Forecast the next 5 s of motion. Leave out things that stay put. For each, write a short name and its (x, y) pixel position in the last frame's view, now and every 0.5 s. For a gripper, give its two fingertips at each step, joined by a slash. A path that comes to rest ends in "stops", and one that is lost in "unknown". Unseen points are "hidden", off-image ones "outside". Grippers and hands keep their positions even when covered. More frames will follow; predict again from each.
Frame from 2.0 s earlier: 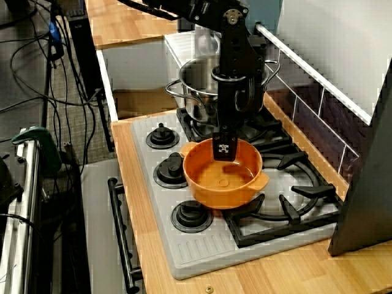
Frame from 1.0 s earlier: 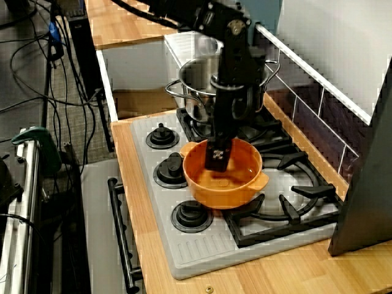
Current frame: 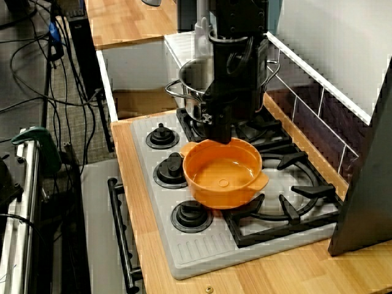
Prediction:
orange two-handled pot: (224, 174) (224, 174) (224, 174) (222, 174) (218, 164) (217, 144) (216, 119) (216, 99) (221, 86) (228, 70) (216, 45)
black robot gripper: (223, 143)/(247, 118) (228, 150)/(260, 129) (235, 165)/(271, 146) (247, 180)/(276, 165) (245, 170)/(259, 162) (240, 146)/(252, 137) (232, 118)/(241, 108) (223, 94)/(230, 85) (223, 78)/(227, 68) (227, 60)/(229, 50) (214, 36)/(216, 27)

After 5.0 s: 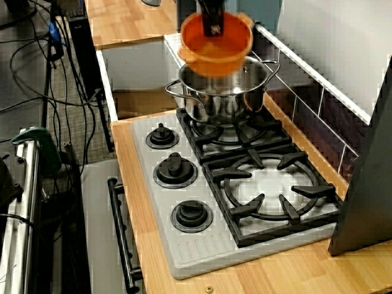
orange two-handled pot: (216, 45) (201, 20) (203, 21) (202, 13) (201, 10) (195, 5) (191, 1) (193, 0) (214, 0) (239, 16) (236, 58)
black robot gripper: (214, 36)/(216, 27) (198, 12)/(202, 5) (196, 12)/(202, 6) (195, 3)/(201, 0) (196, 4)/(203, 0) outside outside outside outside (238, 12)/(244, 8) (239, 52)/(245, 45)

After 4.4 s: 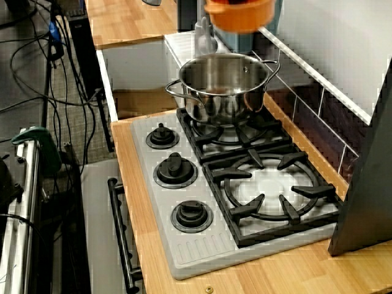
orange two-handled pot: (240, 8) (236, 49) (232, 91) (231, 123) (230, 149) (229, 171) stops
black robot gripper: (238, 4)/(244, 0) (239, 44)/(245, 38) (240, 84)/(246, 75) (240, 115)/(246, 105) (238, 140)/(244, 130) (236, 160)/(243, 148) (233, 163)/(246, 138) (223, 123)/(236, 102) (216, 79)/(230, 61) (198, 46)/(219, 30) (182, 62)/(210, 41)

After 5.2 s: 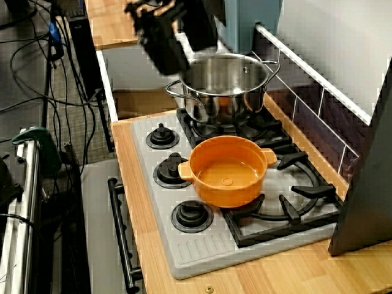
black robot gripper: (175, 73)/(206, 50) (171, 94)/(209, 73) (168, 115)/(212, 96) (164, 138)/(214, 122) (159, 175)/(213, 158) (153, 212)/(213, 194) (148, 248)/(212, 230) (153, 249)/(218, 233) (157, 251)/(225, 235) (170, 221)/(234, 207) (195, 162)/(249, 143)

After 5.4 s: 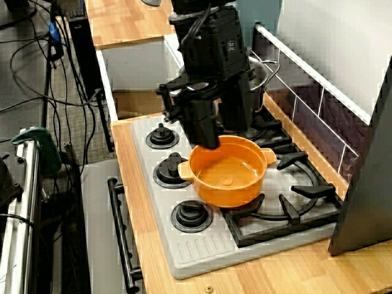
orange two-handled pot: (227, 172) (227, 172) (227, 172) (227, 172) (227, 172) (227, 172) (227, 172) (228, 169) (226, 152) (229, 113) (230, 67)
black robot gripper: (211, 148)/(239, 131) (207, 134)/(220, 129) (198, 137)/(219, 124) (182, 171)/(212, 144) (193, 186)/(221, 158) (196, 197)/(223, 170) (199, 208)/(226, 182) (206, 205)/(219, 190) (203, 177)/(214, 167) (203, 134)/(214, 126) (204, 91)/(215, 82)

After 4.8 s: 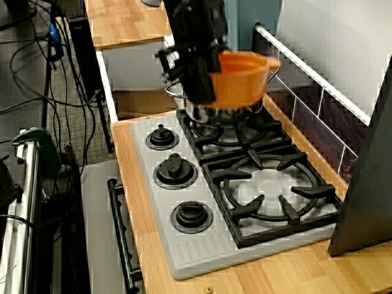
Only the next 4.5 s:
orange two-handled pot: (232, 80) (228, 47) (221, 29) (220, 31) (228, 37) (248, 50) (265, 93) (265, 132) (261, 145) (261, 157)
black robot gripper: (204, 103)/(216, 94) (203, 74)/(214, 65) (204, 59)/(214, 48) (205, 61)/(215, 50) (212, 66)/(221, 56) (224, 77)/(235, 67) (230, 118)/(243, 109) (226, 156)/(241, 147) (225, 170)/(240, 161) (227, 183)/(242, 173)

